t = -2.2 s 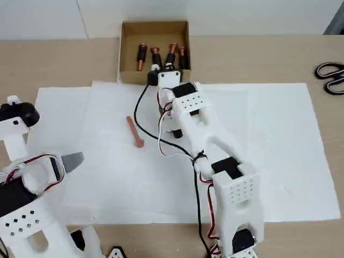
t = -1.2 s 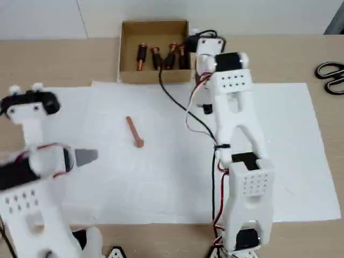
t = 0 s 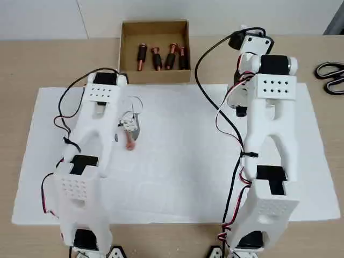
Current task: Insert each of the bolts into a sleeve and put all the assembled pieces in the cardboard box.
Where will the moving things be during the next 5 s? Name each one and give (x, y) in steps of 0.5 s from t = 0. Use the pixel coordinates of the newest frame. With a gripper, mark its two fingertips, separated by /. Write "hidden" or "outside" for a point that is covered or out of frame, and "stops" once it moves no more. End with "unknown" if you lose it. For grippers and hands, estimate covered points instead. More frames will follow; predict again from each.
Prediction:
copper bolt: (128, 135) (131, 136) (130, 137) (130, 138) (129, 138) (129, 134) (131, 124) (133, 117) (135, 124) (137, 132) (138, 136)
left gripper: (117, 141)/(135, 141) (124, 140)/(133, 145) (122, 140)/(132, 142) (122, 140)/(132, 140) (122, 141)/(132, 141) (123, 137)/(130, 138) (123, 124)/(128, 129) (123, 114)/(126, 121) (120, 112)/(128, 117) (117, 110)/(129, 113) (117, 110)/(136, 106)

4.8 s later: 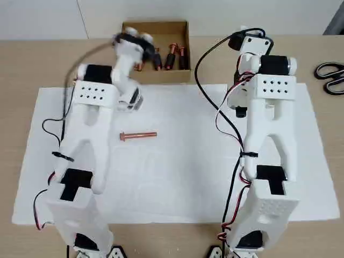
copper bolt: (138, 136) (138, 136) (138, 136) (138, 138) (138, 141) (136, 148) (136, 150) (136, 150) (136, 153) (136, 152) (138, 149)
left gripper: (115, 109)/(130, 110) (118, 128)/(137, 117) (122, 145)/(136, 130) (125, 147)/(134, 136) (127, 146)/(133, 139) (127, 144)/(133, 138) (126, 135)/(136, 130) (124, 139)/(136, 135) (124, 151)/(134, 146) (127, 152)/(134, 147) (130, 147)/(137, 144)

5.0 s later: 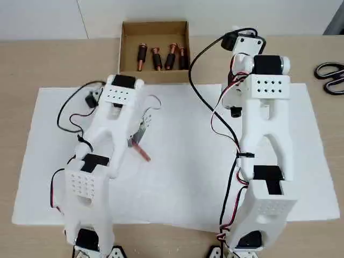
copper bolt: (138, 149) (135, 140) (125, 140) (123, 140) (118, 125) (113, 110) (102, 110) (98, 124) (95, 135) (96, 132) (104, 129)
black sleeve: (236, 109) (236, 109) (236, 109) (236, 109) (237, 107) (238, 104) (240, 100) (241, 115) (240, 129) (227, 135) (209, 139)
left gripper: (130, 147)/(137, 144) (129, 135)/(137, 134) (124, 134)/(131, 135) (122, 132)/(130, 134) (116, 119)/(124, 120) (110, 105)/(118, 106) (98, 101)/(107, 102) (93, 117)/(103, 118) (89, 128)/(99, 128) (89, 123)/(99, 122) (96, 120)/(106, 119)
right gripper: (231, 107)/(241, 108) (231, 107)/(241, 108) (231, 107)/(241, 108) (231, 106)/(242, 107) (232, 104)/(242, 105) (232, 101)/(243, 102) (234, 97)/(246, 97) (234, 112)/(249, 112) (231, 127)/(248, 125) (218, 132)/(233, 130) (199, 137)/(214, 134)

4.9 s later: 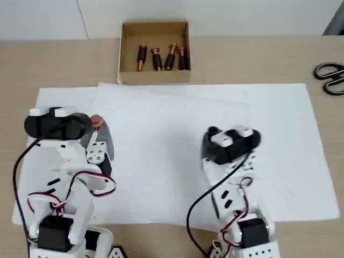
copper bolt: (99, 130) (122, 124) (136, 116) (140, 118) (144, 122) (149, 127) (153, 132) (156, 136) (159, 141) (161, 146) (164, 150)
black sleeve: (216, 137) (185, 149) (177, 152) (174, 153) (173, 154) (171, 156) stops
left gripper: (92, 121)/(102, 120) (111, 115)/(122, 114) (124, 109)/(136, 107) (128, 111)/(140, 109) (132, 115)/(144, 113) (137, 119)/(149, 117) (141, 123)/(153, 121) (144, 127)/(156, 125) (147, 132)/(159, 130) (150, 137)/(162, 136) (153, 142)/(164, 142)
right gripper: (207, 134)/(221, 132) (175, 147)/(190, 141) (168, 151)/(182, 144) (165, 152)/(179, 145) (163, 153)/(177, 146) (162, 154)/(175, 147) stops

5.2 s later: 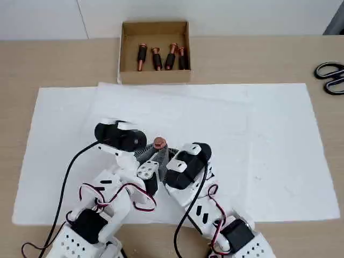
copper bolt: (165, 152) (169, 157) (170, 157) (175, 154) (209, 138) hidden hidden hidden hidden hidden (160, 54)
black sleeve: (169, 157) (169, 157) (169, 157) (174, 153) (209, 138) hidden hidden hidden hidden hidden (161, 58)
left gripper: (154, 144)/(166, 145) (156, 146)/(174, 150) (135, 135)/(156, 135) (76, 138)/(98, 130) (57, 141)/(78, 131) (58, 146)/(78, 136) (61, 151)/(81, 141) (62, 155)/(82, 145) stops
right gripper: (160, 155)/(174, 149) (160, 155)/(174, 148) (160, 155)/(174, 148) (165, 151)/(180, 145) (199, 136)/(214, 132) (197, 98)/(210, 95) (183, 54)/(195, 51) (173, 32)/(184, 29) (169, 41)/(181, 38) (168, 43)/(185, 38) (177, 24)/(201, 20)

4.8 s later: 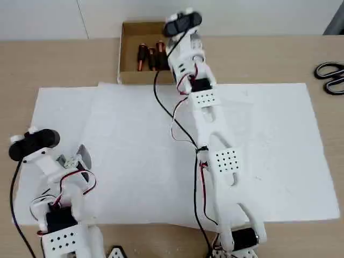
left gripper: (62, 155)/(82, 145) (62, 155)/(82, 145) (62, 155)/(82, 145) (62, 155)/(82, 145) (62, 155)/(82, 145) (81, 152)/(102, 145) (79, 150)/(101, 143) (80, 155)/(101, 148) (84, 163)/(105, 156) (85, 166)/(106, 160) (85, 166)/(106, 160)
right gripper: (169, 39)/(192, 33) (188, 2)/(214, 0) (218, 2)/(257, 0) (284, 31)/(343, 18) (241, 101)/(292, 93) (222, 122)/(256, 116) (226, 140)/(257, 136) (221, 151)/(251, 146) (217, 163)/(245, 157) stops

